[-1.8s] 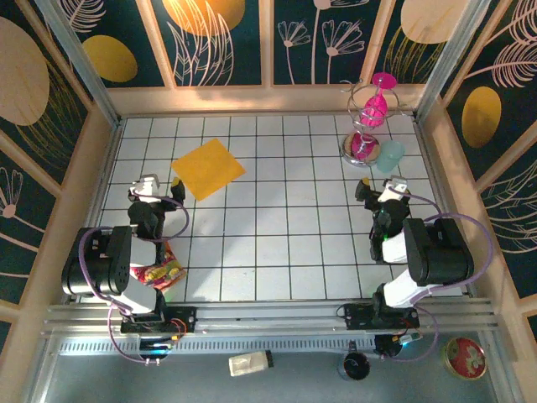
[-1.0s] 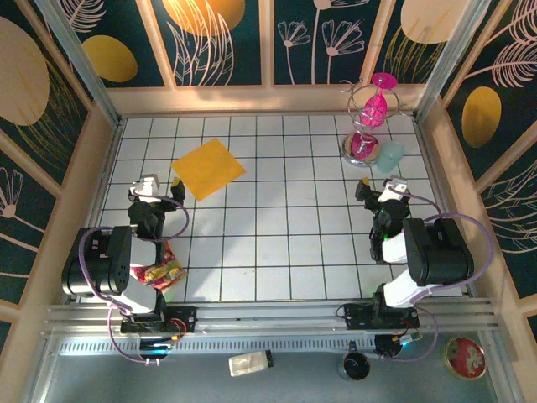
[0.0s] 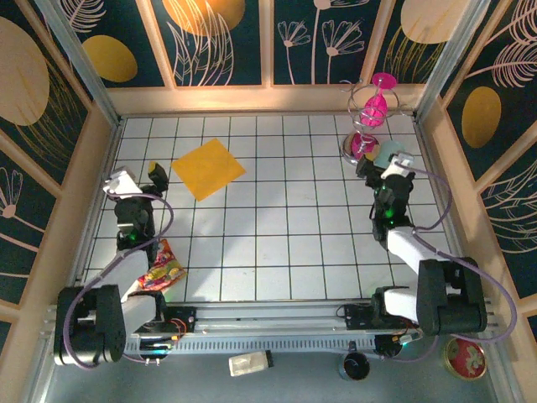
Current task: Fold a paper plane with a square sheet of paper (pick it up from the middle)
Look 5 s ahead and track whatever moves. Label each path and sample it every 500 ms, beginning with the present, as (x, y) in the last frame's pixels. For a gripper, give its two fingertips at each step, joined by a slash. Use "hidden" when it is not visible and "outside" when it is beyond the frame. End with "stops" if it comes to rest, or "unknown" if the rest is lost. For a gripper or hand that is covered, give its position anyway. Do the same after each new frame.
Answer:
orange square paper sheet: (208, 169) (208, 169) (208, 169) (209, 169) (224, 176) (255, 201) (269, 215) (269, 215) (269, 215) (266, 213) (264, 212)
robot's left gripper: (121, 175)/(151, 163) (159, 173)/(178, 160) (185, 164)/(194, 153) (196, 170)/(203, 163) (209, 175)/(216, 170) (251, 203)/(258, 201) (256, 205)/(265, 202) (250, 211)/(260, 206) (248, 217)/(258, 210) (248, 217)/(258, 211) (245, 218)/(252, 213)
robot's right gripper: (369, 155)/(399, 164) (331, 163)/(356, 174) (315, 167)/(335, 178) (311, 171)/(330, 182) (311, 170)/(330, 182) (310, 172)/(328, 184) (292, 192)/(306, 198) (284, 199)/(295, 204) (284, 205)/(294, 210) (284, 207)/(293, 211) (276, 208)/(284, 211)

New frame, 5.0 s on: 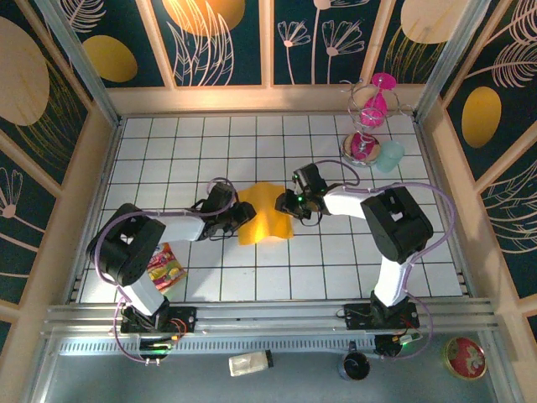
orange square paper sheet: (264, 212) (259, 212) (253, 212) (249, 212) (250, 212) (256, 193) (272, 180) (272, 183) (282, 176) (292, 168) (298, 165)
robot's left gripper: (245, 218)/(252, 213) (243, 219)/(249, 210) (242, 219)/(250, 207) (241, 217)/(252, 204) (244, 217)/(251, 209) (251, 199)/(254, 196) (267, 180)/(268, 177) (264, 185)/(267, 182) (264, 186)/(266, 183) (246, 191)/(255, 179) (227, 189)/(242, 177)
robot's right gripper: (277, 208)/(284, 211) (267, 206)/(274, 210) (261, 205)/(267, 209) (256, 207)/(261, 211) (255, 209)/(259, 212) (280, 177)/(287, 184) (279, 172)/(287, 178) (282, 174)/(286, 177) (280, 180)/(282, 181) (289, 174)/(289, 174) (298, 155)/(298, 155)

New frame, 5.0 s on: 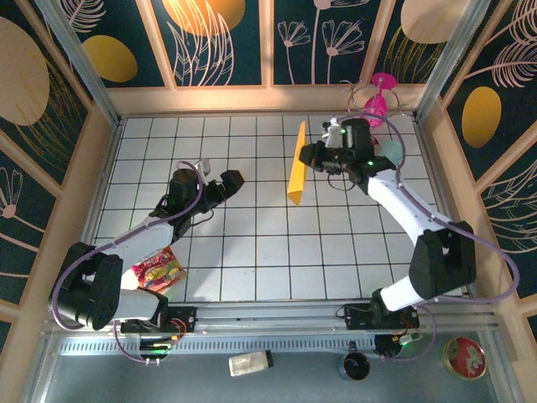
orange square paper sheet: (298, 165) (280, 200) (275, 208) stops
robot's left gripper: (227, 189)/(242, 177) (234, 202)/(247, 191) (248, 210)/(260, 202) (257, 212)/(268, 206) (259, 212)/(266, 208) stops
robot's right gripper: (297, 156)/(297, 156) (276, 194)/(276, 194) (280, 205)/(280, 205) (281, 202)/(281, 202) (286, 198)/(289, 200) (298, 185)/(302, 188) (291, 191)/(295, 193) (285, 197)/(289, 199) (282, 200)/(286, 202) (280, 203)/(283, 205) (280, 208)/(282, 209)

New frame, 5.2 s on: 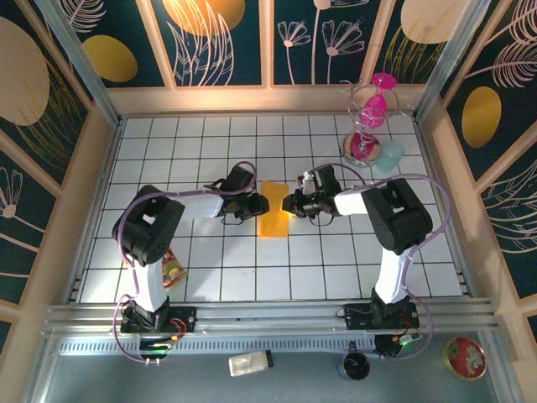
robot's left gripper: (259, 214)/(266, 211) (258, 211)/(268, 208) (255, 192)/(261, 190) (269, 200)/(275, 197) (259, 212)/(272, 208) stops

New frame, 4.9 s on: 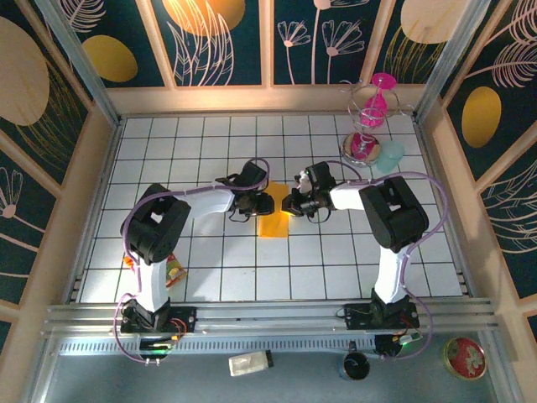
robot's left gripper: (260, 210)/(269, 209) (269, 189)/(274, 188) (275, 207)/(275, 207) (273, 212)/(273, 212) (253, 213)/(253, 213) (278, 205)/(279, 205) (268, 206)/(268, 206) (253, 196)/(253, 196) (271, 195)/(271, 195) (263, 192)/(263, 192) (255, 173)/(255, 173)

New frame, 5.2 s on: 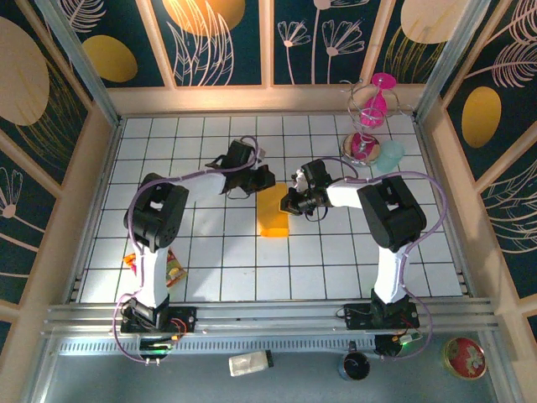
robot's left gripper: (273, 183)/(273, 183) (263, 187)/(263, 187) (246, 178)/(246, 178) (264, 211)/(264, 211) (262, 218)/(262, 218) (251, 216)/(251, 216) (266, 220)/(266, 220) (258, 230)/(258, 230) (256, 224)/(256, 224) (260, 232)/(260, 232) (252, 228)/(252, 227)
robot's right gripper: (282, 214)/(282, 214) (281, 212)/(281, 212) (280, 212)/(280, 212) (280, 212)/(280, 212) (280, 211)/(280, 211) (280, 211)/(280, 211) (279, 211)/(280, 211) (279, 211)/(279, 211) (279, 211)/(280, 211) (280, 211)/(280, 211) (276, 203)/(277, 204)

